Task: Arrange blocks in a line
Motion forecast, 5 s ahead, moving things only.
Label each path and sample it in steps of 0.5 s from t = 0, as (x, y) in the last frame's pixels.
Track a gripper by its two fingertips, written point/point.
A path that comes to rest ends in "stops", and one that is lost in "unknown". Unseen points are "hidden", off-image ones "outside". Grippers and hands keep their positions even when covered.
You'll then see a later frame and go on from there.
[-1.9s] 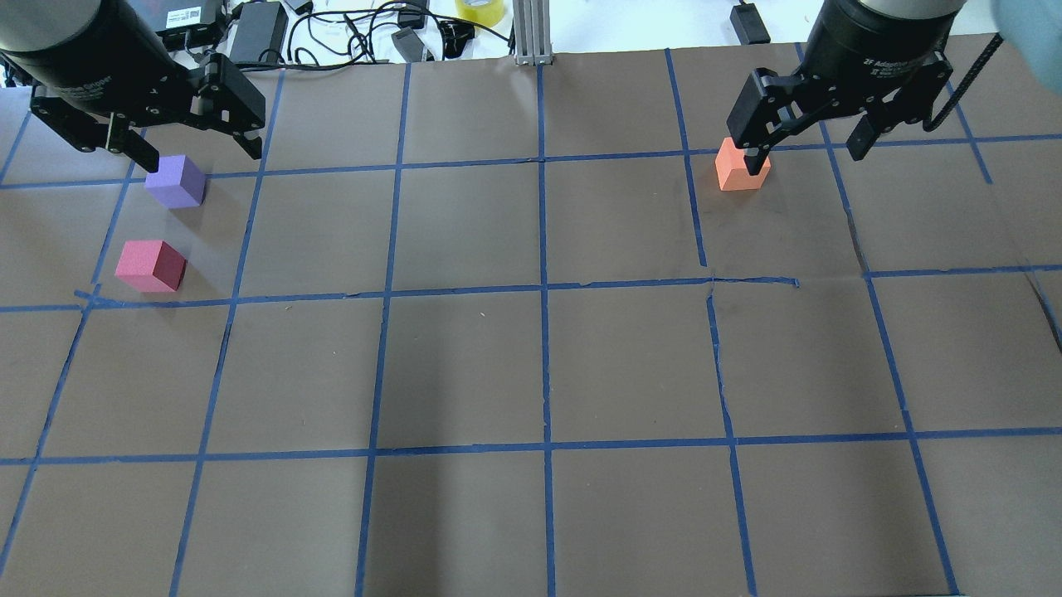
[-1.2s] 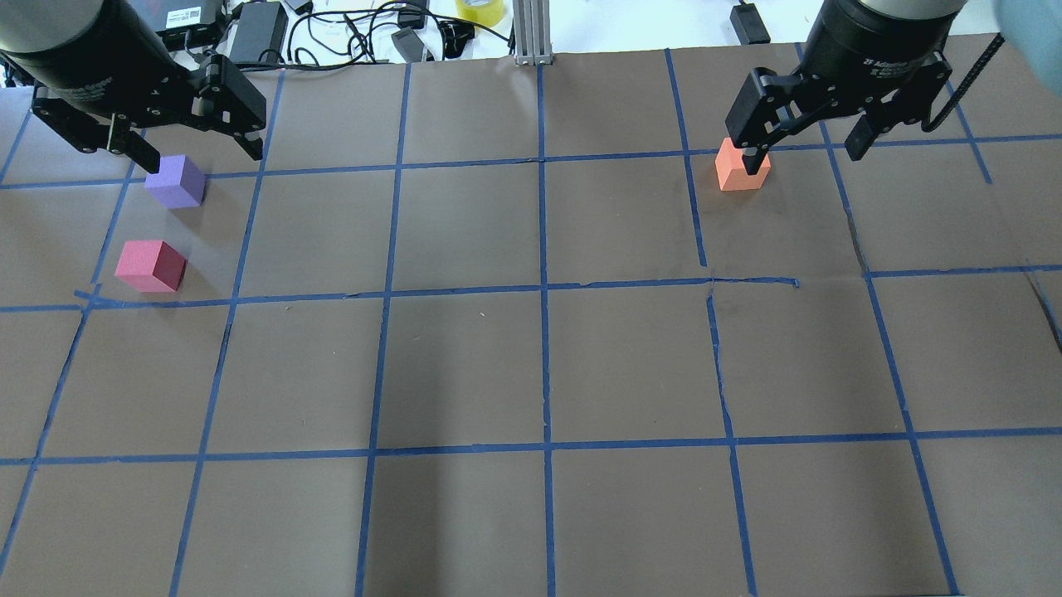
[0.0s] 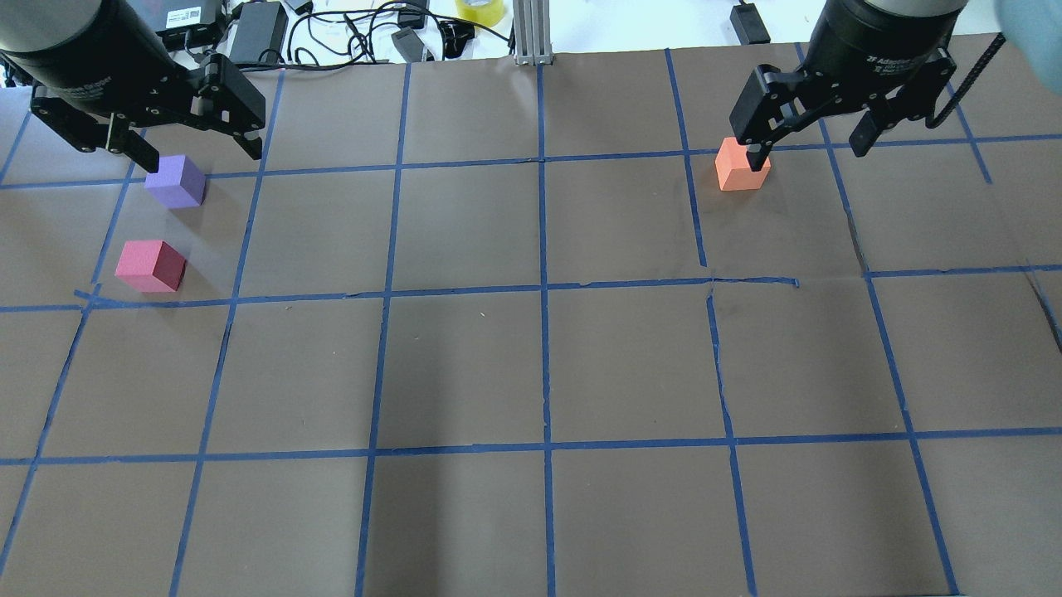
orange block: (742, 164) (742, 164) (742, 164) (742, 164) (742, 164) (742, 164) (742, 164) (742, 164) (742, 164) (713, 158) (684, 151)
robot's right gripper: (757, 162)/(852, 149) (758, 161)/(853, 148) (770, 159)/(863, 149) (771, 160)/(857, 151) (750, 136)/(823, 129) (736, 140)/(800, 134) (725, 148)/(784, 142) (725, 154)/(781, 149) (722, 161)/(777, 158) (726, 164)/(768, 162) (721, 144)/(758, 142)

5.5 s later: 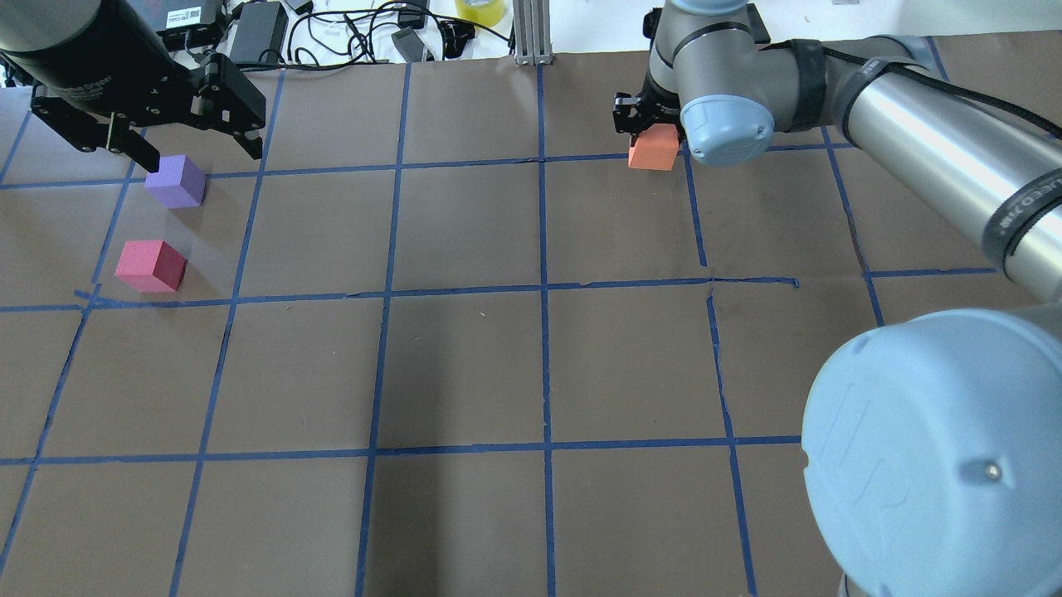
orange block: (654, 144) (576, 186) (534, 213) (523, 225) stops
robot's left gripper: (162, 165)/(256, 151) (162, 165)/(256, 151) (162, 165)/(256, 151) (162, 165)/(256, 151) (162, 165)/(256, 151) (162, 165)/(256, 152) (160, 164)/(254, 151) (159, 165)/(254, 151) (192, 196)/(280, 182) (285, 163)/(355, 141) (383, 155)/(446, 143)
robot's right gripper: (637, 141)/(674, 144) (556, 178)/(590, 185) (519, 213)/(553, 218) (509, 225)/(543, 226) (508, 232)/(541, 231) (496, 227)/(551, 227) (522, 177)/(586, 181) (623, 123)/(700, 129) (723, 112)/(810, 114) (761, 105)/(853, 107) (766, 110)/(861, 113)

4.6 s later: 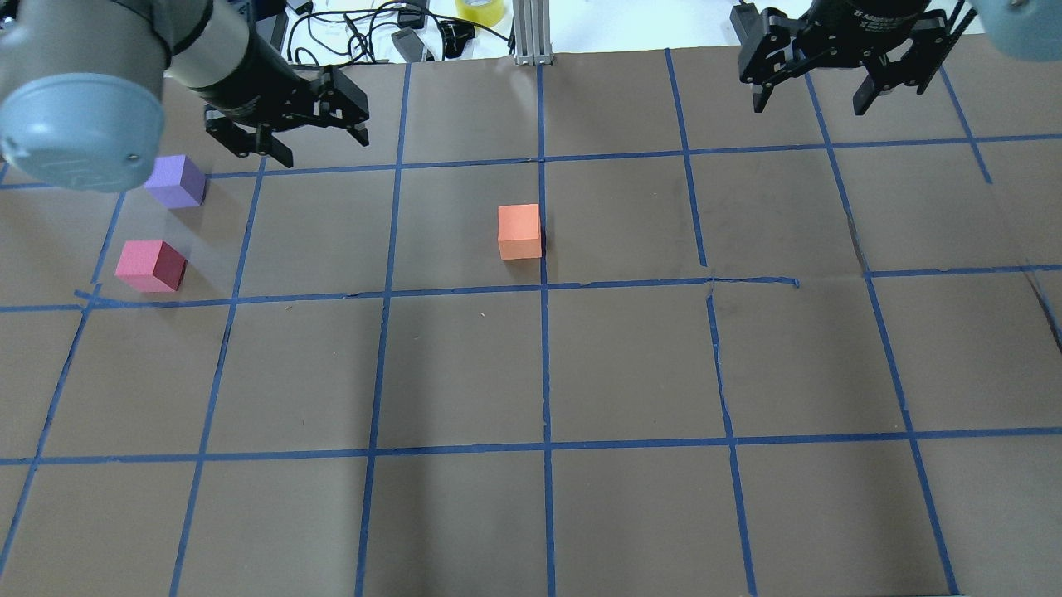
orange block: (519, 232) (519, 232) (519, 232) (519, 232) (519, 232) (468, 211) (408, 186) (348, 160) (261, 165) (167, 176) (144, 187)
robot's left gripper: (299, 160)/(367, 140) (393, 155)/(455, 144) (464, 175)/(521, 172) (482, 191)/(537, 190) (492, 207)/(546, 206) (493, 234)/(542, 232) (484, 218)/(517, 217) (356, 164)/(391, 157) (197, 167)/(230, 155) (148, 181)/(179, 176) (130, 186)/(161, 185)
robot's right gripper: (762, 105)/(855, 107) (766, 112)/(862, 114) (766, 128)/(861, 130) stops

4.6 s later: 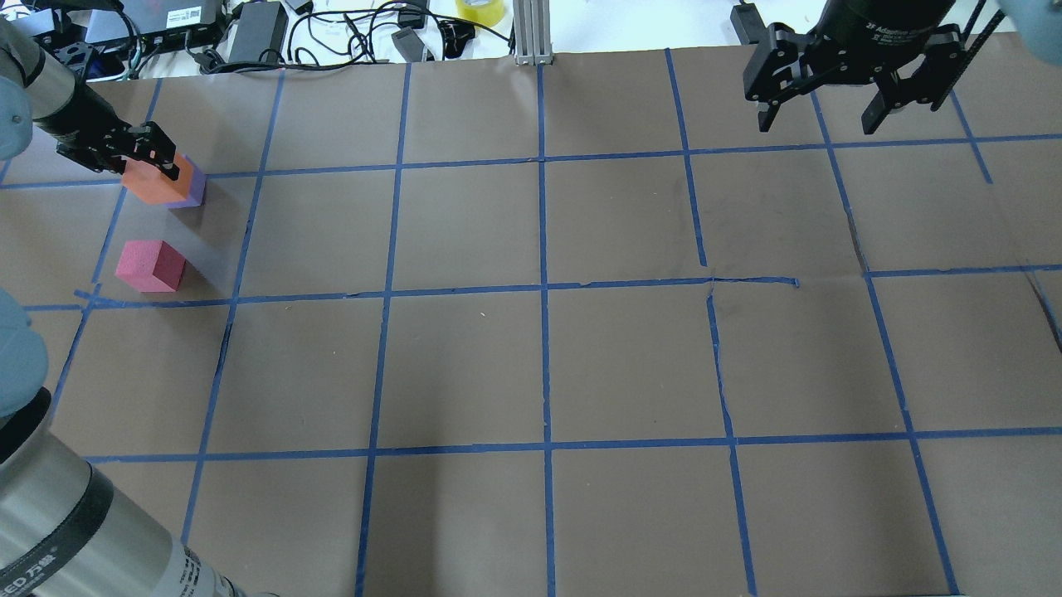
orange block: (156, 177) (142, 188) (129, 198) (136, 213) (146, 221) (154, 230) stops
robot's left gripper: (145, 181)/(176, 177) (130, 187)/(161, 187) (114, 200)/(145, 198) (124, 216)/(154, 212) (134, 224)/(164, 221) (143, 233)/(172, 231) (147, 239)/(176, 236) (139, 234)/(176, 230) (128, 214)/(179, 210) (132, 169)/(196, 162) (156, 146)/(237, 136)
robot's right gripper: (767, 124)/(863, 126) (769, 124)/(865, 126) (772, 122)/(869, 124) (769, 123)/(866, 125) (745, 134)/(842, 134) (741, 136)/(838, 138) (739, 141)/(835, 142) (738, 158)/(834, 160) stops

